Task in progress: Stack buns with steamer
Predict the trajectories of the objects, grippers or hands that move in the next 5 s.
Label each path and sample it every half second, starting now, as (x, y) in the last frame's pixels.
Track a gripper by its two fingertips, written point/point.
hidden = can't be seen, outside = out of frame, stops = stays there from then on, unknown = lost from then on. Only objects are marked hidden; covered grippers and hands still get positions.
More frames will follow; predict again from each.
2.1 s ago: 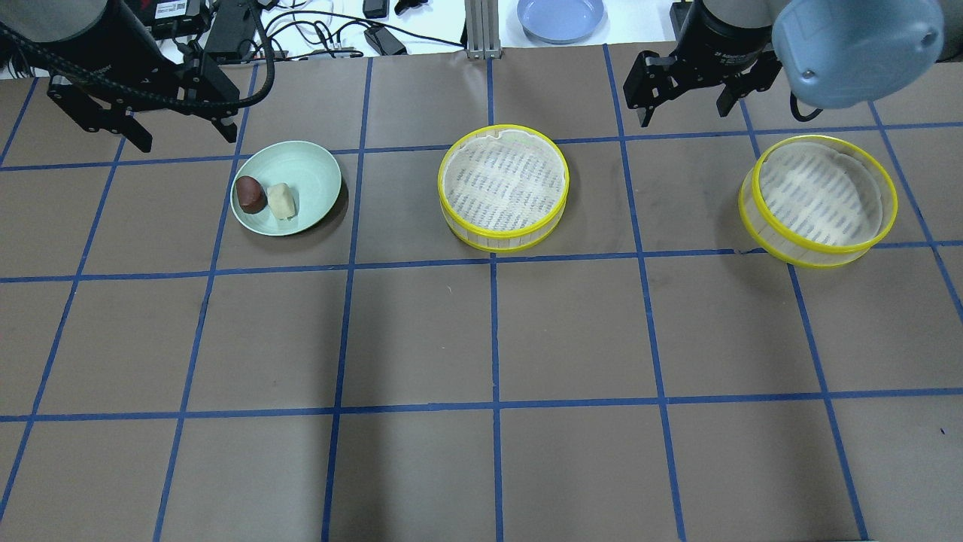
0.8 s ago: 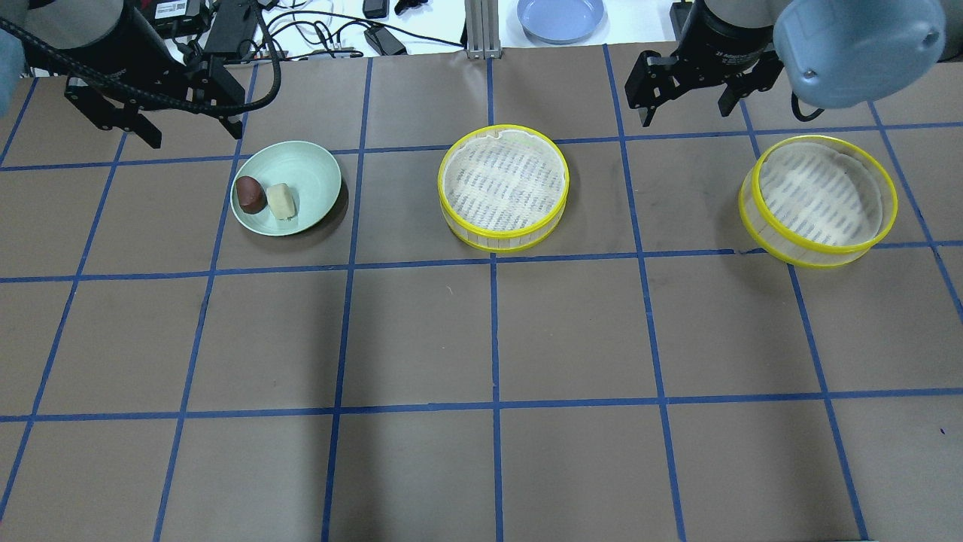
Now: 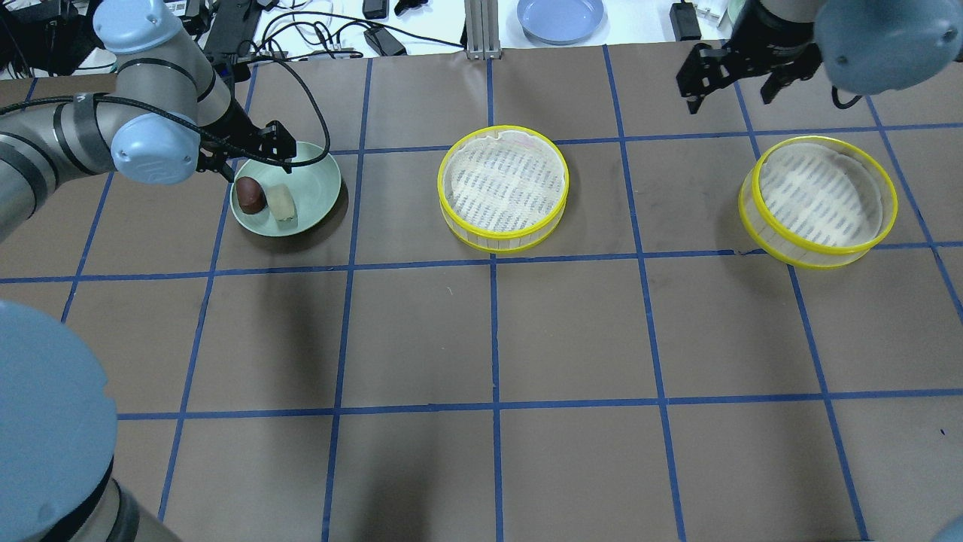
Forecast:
white bun: (281, 202) (281, 202) (285, 200) (355, 161) (426, 127) (472, 146) (469, 165) (471, 173) hidden hidden hidden
yellow-rimmed steamer tray: (819, 200) (819, 200) (819, 200) (819, 200) (819, 201) (827, 205) (810, 185) (736, 160) (593, 150) (508, 154) (504, 165)
robot's left gripper: (241, 180)/(292, 171) (255, 198)/(300, 186) (286, 201)/(305, 195) (311, 151)/(318, 148) (419, 123)/(424, 118) (469, 158)/(474, 153) (460, 175)/(493, 143) (430, 158)/(474, 128) (313, 140)/(364, 137) (246, 158)/(293, 174) (243, 165)/(282, 186)
robot's right gripper: (710, 107)/(777, 98) (807, 124)/(865, 110) (842, 145)/(896, 130) (862, 172)/(910, 159) (866, 187)/(897, 178) (883, 183)/(887, 181) (869, 154)/(874, 153) (811, 133)/(816, 132) (656, 140)/(661, 140) (579, 162)/(584, 163) (573, 174)/(578, 175)

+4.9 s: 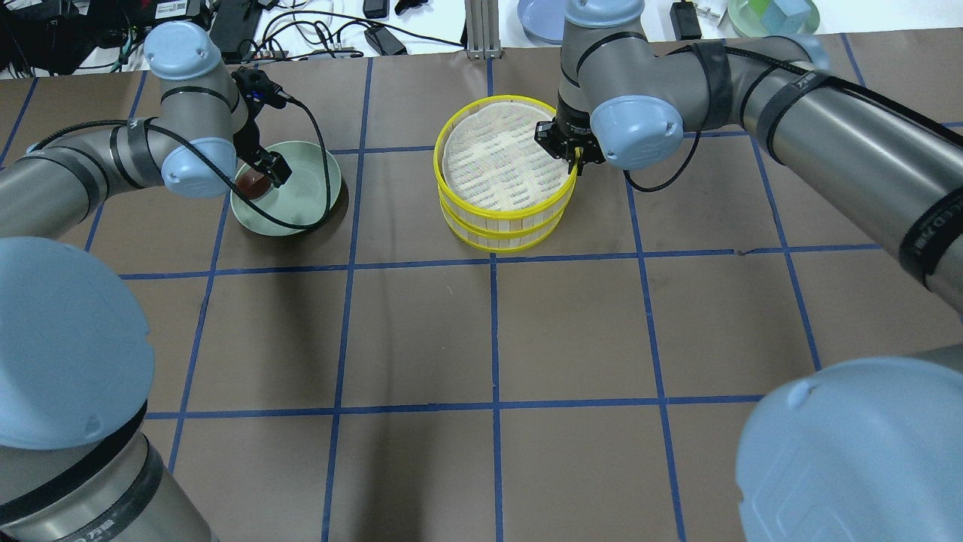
brown bun: (253, 184) (253, 184) (252, 177) (251, 164) (330, 121) (424, 114) (461, 130) (465, 152) (476, 147) stops
robot's left gripper: (240, 162)/(282, 184) (252, 172)/(285, 190) (262, 174)/(269, 178) (264, 139)/(271, 140) (330, 105)/(335, 104) (416, 106)/(419, 103) (458, 123)/(461, 120) (451, 135)/(477, 103) (415, 132)/(459, 97) (296, 129)/(355, 116) (210, 140)/(278, 132)
robot's right gripper: (573, 172)/(578, 173) (571, 175)/(576, 176) (570, 170)/(575, 171) (568, 171)/(574, 172) (555, 152)/(591, 158) (609, 116)/(670, 121) (654, 109)/(723, 109) stops

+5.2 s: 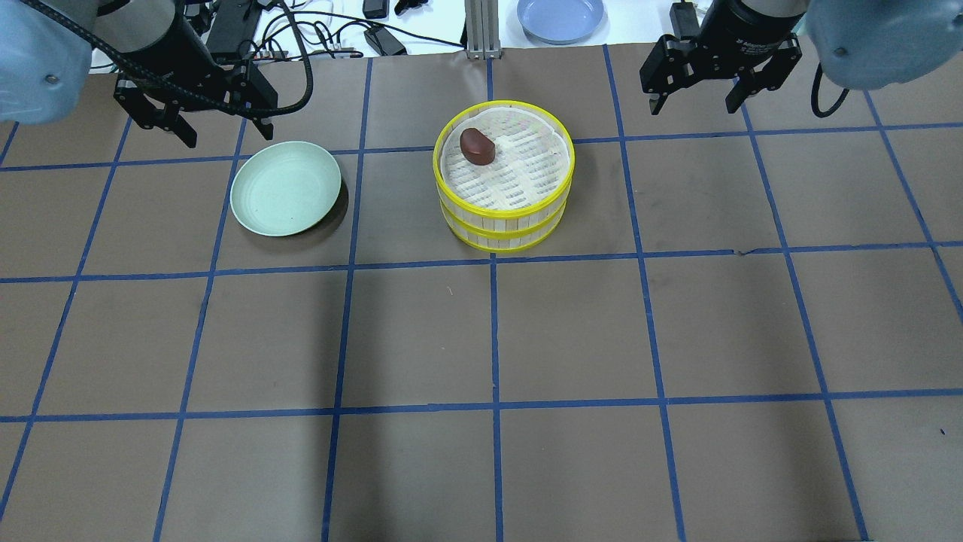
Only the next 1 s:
robot's right gripper: (656, 108)/(726, 108) (671, 104)/(749, 101) (662, 112)/(743, 109)

